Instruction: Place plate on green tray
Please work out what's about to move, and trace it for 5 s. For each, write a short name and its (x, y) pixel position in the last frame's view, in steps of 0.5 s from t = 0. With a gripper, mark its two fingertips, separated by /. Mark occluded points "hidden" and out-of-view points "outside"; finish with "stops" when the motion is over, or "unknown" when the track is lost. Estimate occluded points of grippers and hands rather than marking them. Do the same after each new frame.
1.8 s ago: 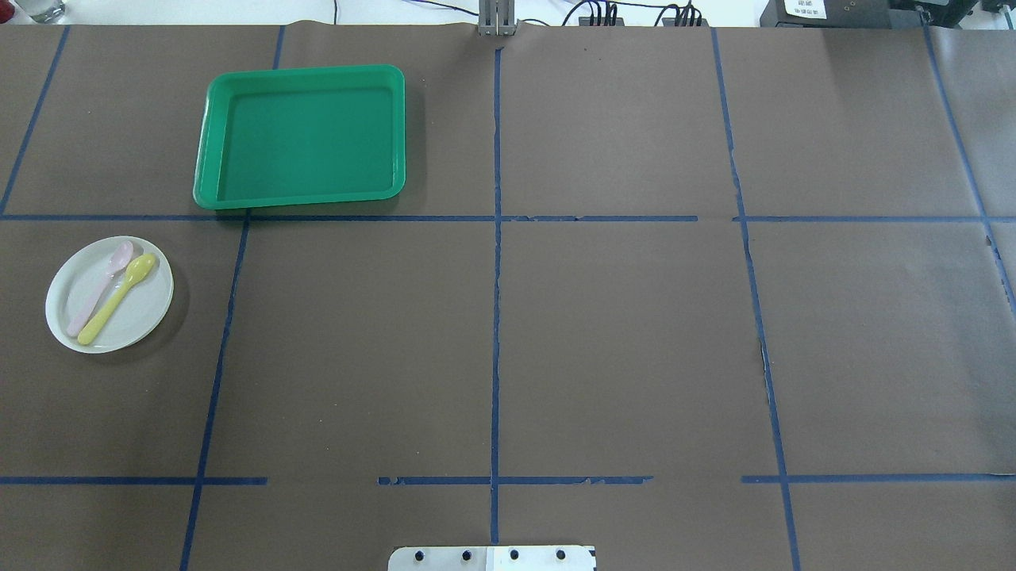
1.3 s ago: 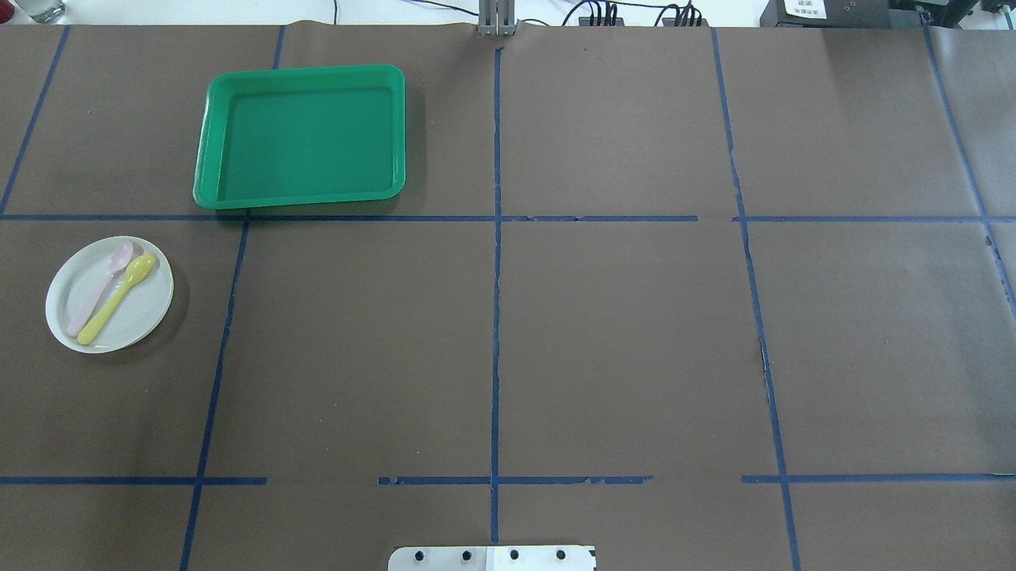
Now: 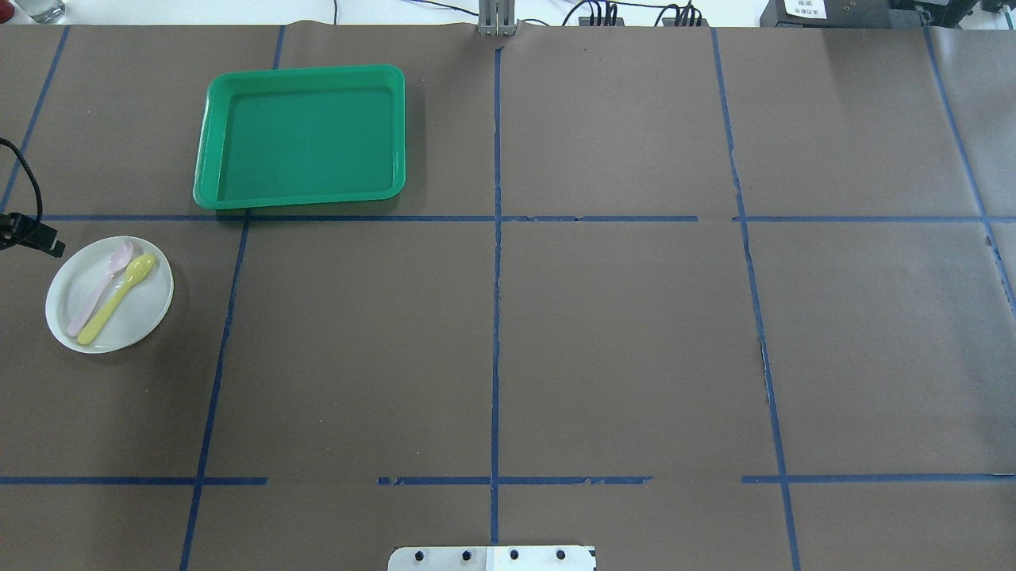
white plate: (110, 295) (110, 295) (110, 295) (110, 295) (110, 295) (120, 291) (117, 290) (113, 290) (131, 235) (176, 163) (255, 118)
pink spoon: (102, 287) (102, 287) (102, 287) (102, 287) (102, 287) (113, 284) (111, 284) (108, 284) (124, 231) (165, 162) (241, 120)
yellow spoon: (117, 297) (117, 297) (117, 297) (117, 297) (118, 296) (135, 291) (133, 291) (130, 292) (148, 236) (192, 163) (267, 115)
black robot gripper: (63, 251)/(24, 278) (74, 264)/(44, 287) (79, 271)/(56, 291) (82, 272)/(60, 293) (89, 276)/(70, 292) (80, 280)/(74, 286) (74, 280)/(69, 285) (69, 279)/(64, 284) (81, 230)/(77, 236) (120, 167)/(116, 174) (208, 140)/(204, 146)

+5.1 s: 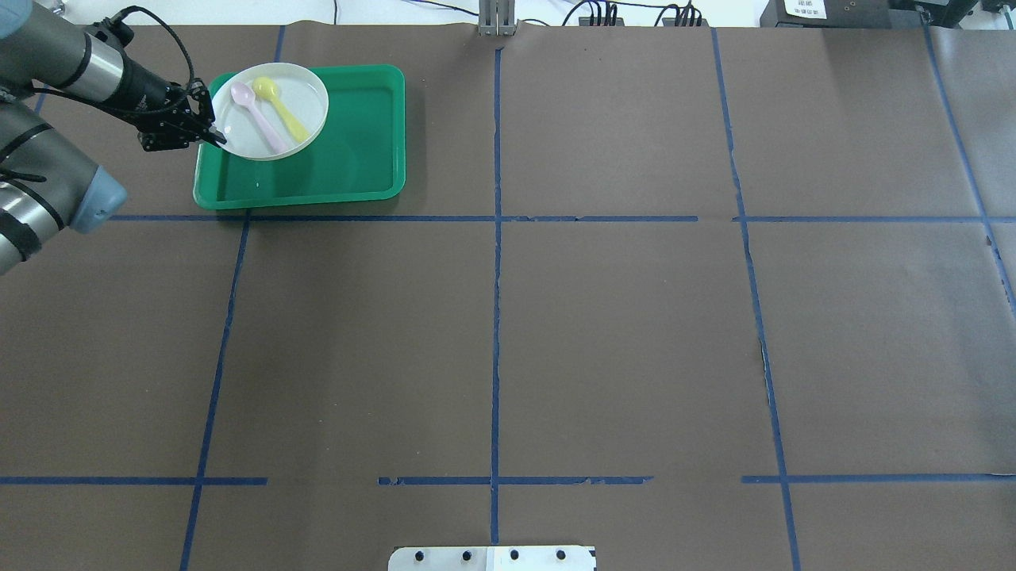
white plate: (270, 111) (292, 118) (299, 126) (303, 133) stops
pink spoon: (256, 114) (278, 124) (286, 131) (292, 137) stops
yellow spoon: (281, 108) (301, 115) (309, 123) (315, 132) stops
black robot gripper: (225, 138)/(221, 143) (252, 149)/(247, 155) (257, 141)/(240, 161) (259, 131)/(227, 166) (246, 118)/(203, 159) (189, 97)/(132, 120) (129, 79)/(57, 79) outside outside outside outside

